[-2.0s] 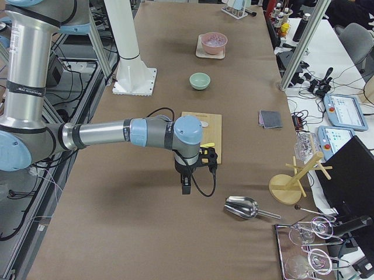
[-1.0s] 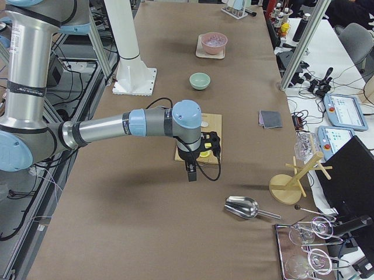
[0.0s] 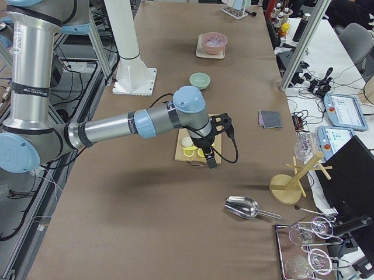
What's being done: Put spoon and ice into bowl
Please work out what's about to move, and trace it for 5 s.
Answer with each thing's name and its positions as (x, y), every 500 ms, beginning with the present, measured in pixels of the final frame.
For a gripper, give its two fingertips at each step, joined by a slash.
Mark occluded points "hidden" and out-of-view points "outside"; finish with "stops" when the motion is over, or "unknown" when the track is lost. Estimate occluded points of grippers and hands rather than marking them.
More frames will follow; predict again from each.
robot's left gripper: outside outside/(221, 5) (223, 17)/(219, 20) (220, 31)/(216, 35) (217, 38)/(213, 43) (217, 40)/(213, 45) (217, 42)/(213, 47) stops
robot's right gripper: (208, 147)/(214, 166) (212, 138)/(220, 155) (215, 126)/(219, 143) (215, 120)/(218, 135) stops

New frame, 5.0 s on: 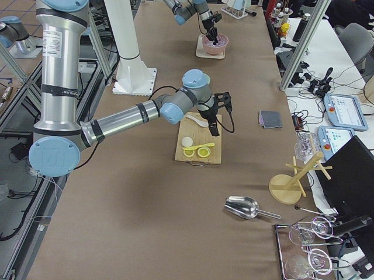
clear ice cube: (216, 44) (217, 43) hidden hidden hidden hidden hidden (200, 85) stops
robot's left gripper: (216, 44)/(215, 45) (219, 44)/(218, 45) (216, 55)/(215, 56) (205, 70)/(204, 71) (201, 74)/(200, 75) (203, 66)/(199, 68) (215, 49)/(211, 53) (225, 23)/(221, 28) (227, 10)/(222, 16) stops
robot's right gripper: (215, 120)/(217, 135) (215, 119)/(217, 134) (215, 119)/(217, 134) (215, 119)/(217, 134) (215, 119)/(217, 135) (215, 117)/(215, 132) (211, 112)/(208, 126) (203, 112)/(198, 125) (196, 113)/(191, 123) (196, 115)/(193, 121) (196, 117)/(193, 122)

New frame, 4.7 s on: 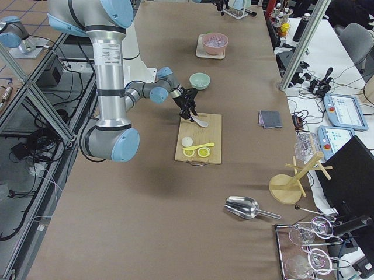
white spoon: (198, 121) (198, 121) (199, 121) (198, 112) (198, 103) (198, 94) (198, 87) (198, 80) stops
robot's right gripper: (196, 116)/(193, 122) (196, 117)/(193, 123) (195, 119)/(194, 121) (195, 116)/(194, 118) (196, 103)/(196, 105) (194, 93)/(195, 95) (194, 85)/(195, 86) (194, 79)/(195, 79) (192, 74)/(195, 77) (197, 70)/(203, 77) (217, 81)/(221, 90)

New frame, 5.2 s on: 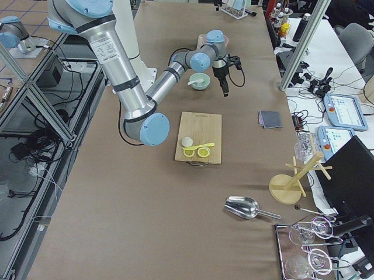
robot's left gripper: (220, 6)/(217, 11) outside/(209, 4) outside/(207, 0) outside outside outside stops
robot's right gripper: (222, 87)/(226, 96) (229, 105)/(234, 117) (229, 129)/(237, 143) (218, 167)/(225, 184) (208, 192)/(211, 213) (205, 187)/(206, 208) (204, 174)/(207, 194) stops

